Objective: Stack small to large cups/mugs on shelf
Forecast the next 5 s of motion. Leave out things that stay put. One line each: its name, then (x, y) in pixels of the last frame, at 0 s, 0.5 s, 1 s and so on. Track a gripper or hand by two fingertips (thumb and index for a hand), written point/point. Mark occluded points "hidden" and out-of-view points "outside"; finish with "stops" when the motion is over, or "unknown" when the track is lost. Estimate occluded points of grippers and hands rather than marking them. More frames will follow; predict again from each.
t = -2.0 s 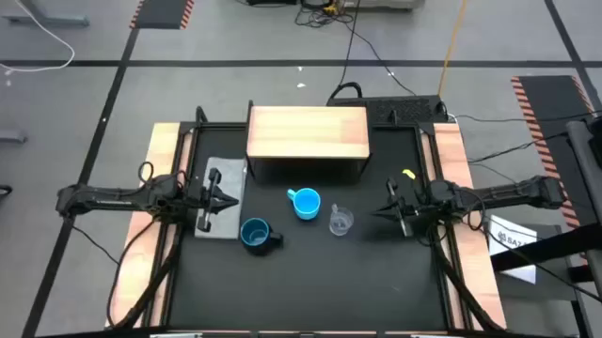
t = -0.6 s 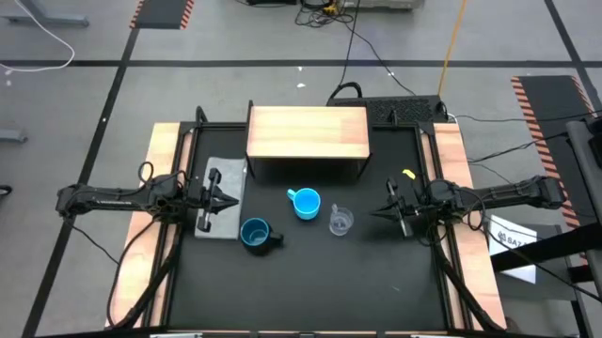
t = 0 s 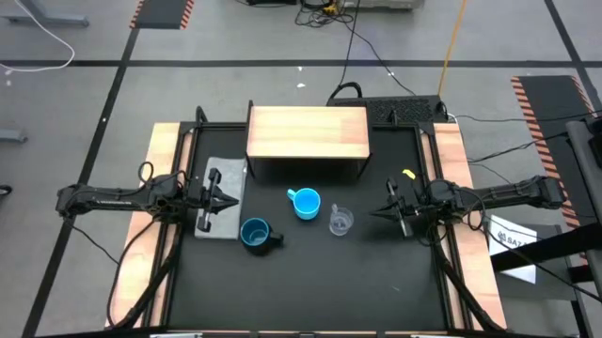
left gripper: (238, 203)/(238, 201) (238, 203)/(238, 201) (238, 203)/(238, 201) (238, 203)/(238, 201) (238, 204)/(238, 202) (239, 205)/(239, 203) (237, 201)/(237, 199) (235, 199)/(235, 197) (241, 205)/(241, 203) (245, 205)/(245, 203) (250, 219)/(250, 217)

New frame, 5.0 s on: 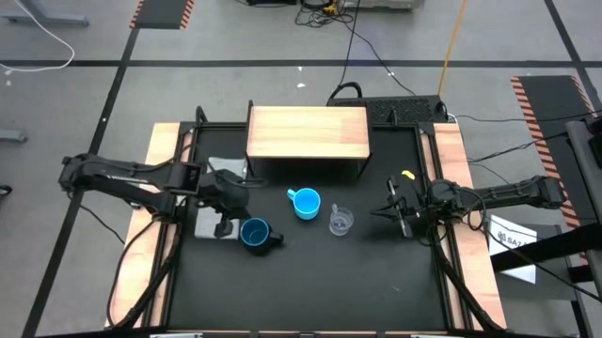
black mug with blue interior: (259, 236) (259, 236) (259, 236) (259, 236) (259, 236) (259, 236) (259, 236) (259, 236) (258, 236) (255, 232) (250, 221)
left gripper: (250, 219)/(250, 217) (249, 221)/(250, 218) (248, 222)/(251, 208) (248, 225)/(252, 209) (250, 227)/(254, 210) (250, 230)/(254, 213) (250, 232)/(254, 215) (251, 232)/(253, 220) (251, 230)/(252, 224) (248, 224)/(249, 220) (244, 212)/(245, 208)

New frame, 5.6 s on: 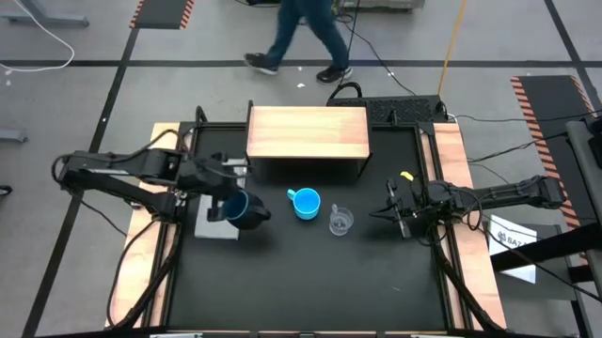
black mug with blue interior: (245, 209) (243, 215) (245, 219) (253, 206) (246, 198) (246, 197) (252, 166) (256, 142) (260, 118) (264, 109) (267, 108)
left gripper: (239, 198)/(240, 193) (240, 199)/(240, 194) (242, 202)/(243, 198) (246, 192)/(246, 188) (241, 184)/(240, 180) (241, 183)/(240, 179) (243, 158)/(241, 154) (247, 132)/(246, 129) (252, 107)/(252, 103) (257, 97)/(258, 93) (260, 97)/(262, 93)

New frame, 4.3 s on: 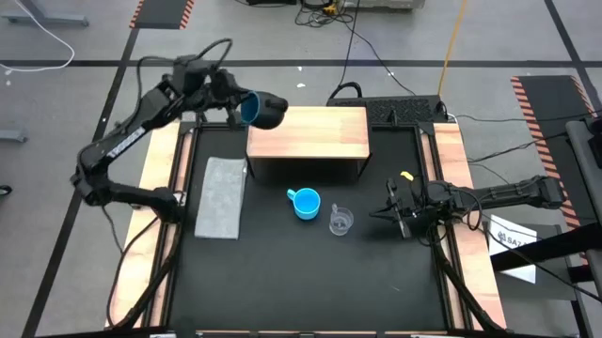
black mug with blue interior: (263, 110) (265, 107) (268, 111) (269, 119) (269, 126) (270, 128) (272, 128) stops
left gripper: (256, 98)/(257, 94) (258, 95)/(260, 91) (262, 101)/(264, 97) (263, 109)/(265, 106) (264, 118)/(266, 114) (266, 120)/(268, 116) (267, 121)/(269, 115) (264, 122)/(270, 108) (259, 109)/(266, 95) (247, 111)/(254, 103) (233, 127)/(239, 123)
human hand: outside outside outside outside (227, 333)/(220, 330) (231, 329)/(224, 327) (235, 324)/(229, 325) (236, 318)/(232, 327) outside outside outside

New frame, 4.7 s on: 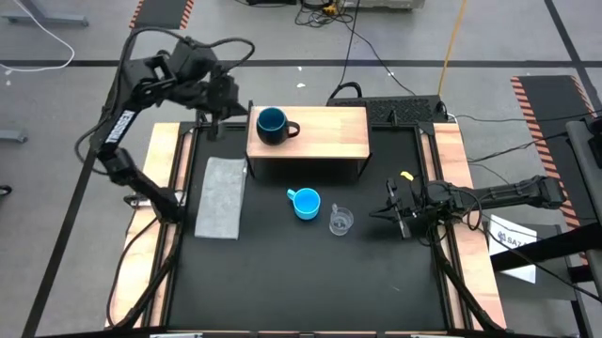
left gripper: (240, 116)/(247, 111) (229, 134)/(233, 131) (218, 152)/(218, 150) (219, 155)/(218, 153) (226, 164)/(225, 162) (229, 173)/(229, 171) (235, 181)/(235, 179) (237, 184)/(237, 182) (237, 186)/(237, 184) (237, 188)/(237, 186) (237, 192)/(237, 187)

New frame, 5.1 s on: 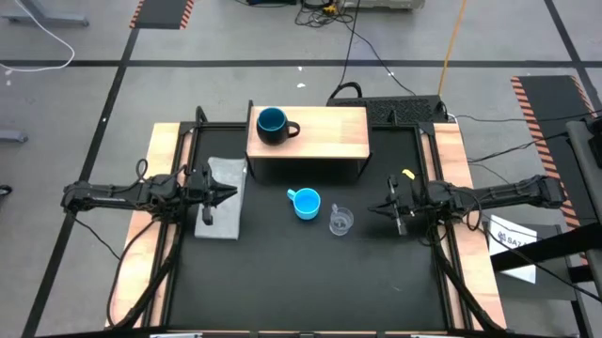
right gripper: (367, 209)/(367, 207) (357, 202)/(357, 200) (348, 194)/(348, 192) (333, 180)/(333, 178) (317, 178)/(317, 176) (303, 177)/(303, 175) (298, 177)/(298, 175) (296, 172)/(296, 170) (298, 174)/(298, 171) (302, 177)/(301, 174) (306, 180)/(305, 177)

